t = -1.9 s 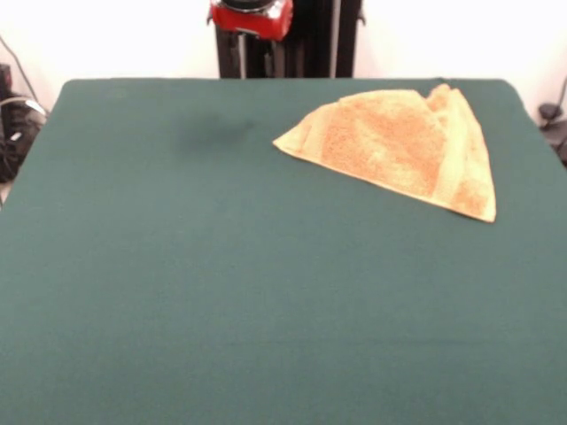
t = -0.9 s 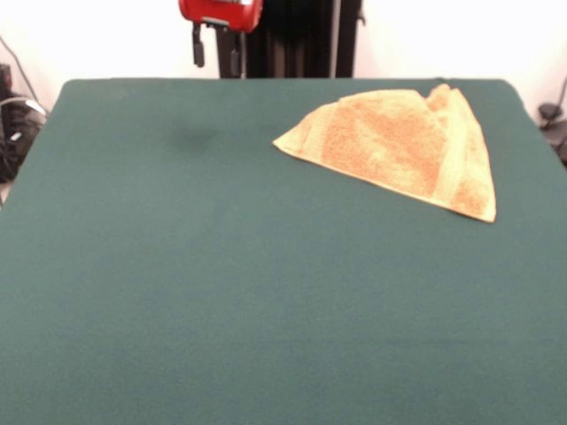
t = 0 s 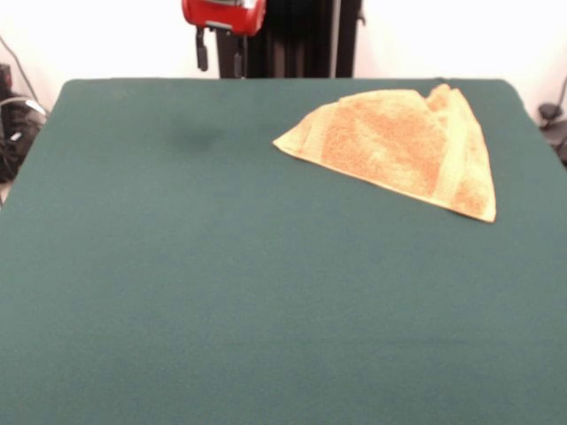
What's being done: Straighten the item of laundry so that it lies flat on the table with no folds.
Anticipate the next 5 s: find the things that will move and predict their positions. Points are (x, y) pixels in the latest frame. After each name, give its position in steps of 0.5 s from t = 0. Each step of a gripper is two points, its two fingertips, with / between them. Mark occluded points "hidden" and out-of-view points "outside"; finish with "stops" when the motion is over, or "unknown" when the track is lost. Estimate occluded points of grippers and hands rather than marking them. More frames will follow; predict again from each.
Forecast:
gripper: (238, 77)/(211, 71) (239, 77)/(212, 72) (243, 77)/(215, 72) (261, 81)/(233, 76) (264, 82)/(237, 78) (267, 82)/(239, 78) (279, 83)/(251, 79) (292, 87)/(265, 84) (300, 91)/(273, 89) (304, 93)/(278, 91) (303, 94)/(277, 93)

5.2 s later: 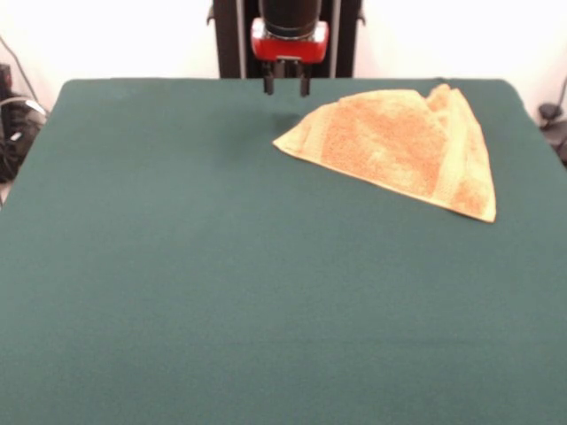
gripper: (301, 96)/(275, 94) (295, 96)/(269, 93) (294, 93)/(268, 91) (294, 92)/(269, 89) (295, 86)/(269, 83) (301, 83)/(275, 80) (299, 86)/(273, 83) (301, 94)/(274, 91) (304, 99)/(276, 96) (309, 109)/(281, 107) (316, 123)/(287, 121)

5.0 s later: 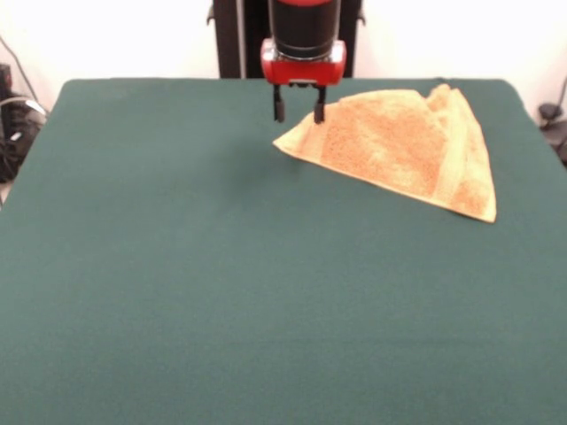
gripper: (315, 122)/(287, 121) (321, 120)/(293, 119) (323, 120)/(294, 119) (328, 120)/(299, 119) (336, 118)/(308, 118) (341, 117)/(312, 117) (343, 117)/(314, 117) (345, 122)/(316, 122) (335, 132)/(308, 132) (333, 135)/(306, 134) (325, 135)/(307, 134)

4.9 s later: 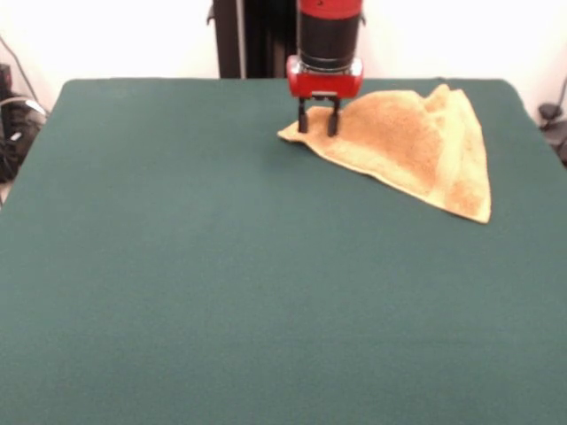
orange towel: (407, 146) (403, 146) (403, 146) (401, 146) (392, 145) (373, 143) (358, 141) (351, 141) (351, 145) (350, 148) (346, 152)
gripper: (332, 135)/(306, 134) (310, 134)/(310, 134) (310, 134)/(310, 134) (309, 134)/(309, 134) (301, 135)/(301, 135) (282, 134)/(282, 134) (268, 130)/(268, 130) (257, 129)/(257, 129) (255, 136)/(255, 136) (253, 148)/(253, 148) (249, 161)/(249, 161)

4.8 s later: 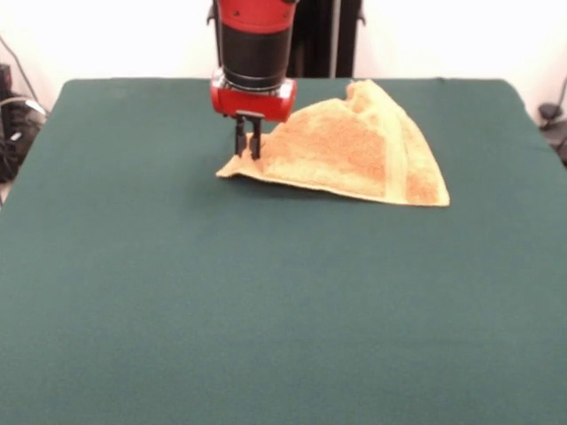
orange towel: (348, 151) (343, 155) (336, 158) (332, 161) (330, 163) (330, 163) (330, 163) (330, 164) stops
gripper: (249, 158)/(249, 158) (250, 172)/(250, 172) (248, 181)/(248, 181) (248, 193)/(248, 193) (249, 200)/(249, 200) (249, 200)/(249, 200) (250, 200)/(250, 200) (248, 198)/(248, 198) (248, 202)/(248, 202) stops

